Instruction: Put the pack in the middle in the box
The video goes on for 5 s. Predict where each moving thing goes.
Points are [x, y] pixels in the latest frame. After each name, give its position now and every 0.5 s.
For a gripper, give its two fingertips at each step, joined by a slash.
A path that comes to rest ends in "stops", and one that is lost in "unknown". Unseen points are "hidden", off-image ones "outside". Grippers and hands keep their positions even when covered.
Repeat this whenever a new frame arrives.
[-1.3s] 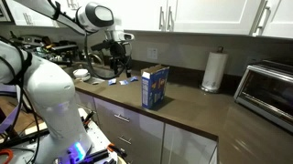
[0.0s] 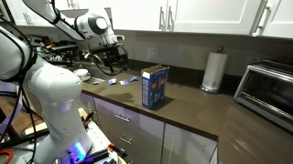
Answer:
small blue and white snack pack: [124, 82] [124, 82] [124, 82] [124, 82] [124, 82] [124, 82] [124, 82] [123, 82] [120, 81] [118, 79] [115, 68]
gripper: [125, 71]/[114, 73] [128, 72]/[117, 73] [128, 76]/[118, 75] [128, 77]/[118, 78] [128, 77]/[117, 78] [126, 81]/[116, 82] [127, 82]/[119, 84] [125, 83]/[121, 83] [121, 84]/[120, 84] [119, 81]/[117, 82] [115, 71]/[114, 71]

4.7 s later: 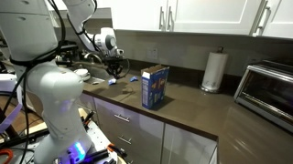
small blue and white snack pack: [117, 77] [118, 64] [126, 56] [132, 54] [137, 55] [147, 55] [153, 59] [155, 64] [156, 68] [156, 69] hidden
gripper: [117, 79]/[116, 79] [117, 66]/[116, 66] [128, 58]/[126, 58] [131, 57]/[130, 58] [135, 58]/[134, 58] [146, 58]/[144, 58] [152, 62]/[151, 62] [153, 67]/[152, 67] [153, 70]/[152, 70] [156, 70]/[150, 70] [156, 64]/[144, 65]

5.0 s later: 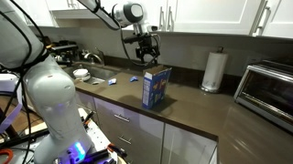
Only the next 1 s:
gripper: [156, 64]/[144, 65] [154, 62]/[142, 63] [141, 65]/[129, 66]

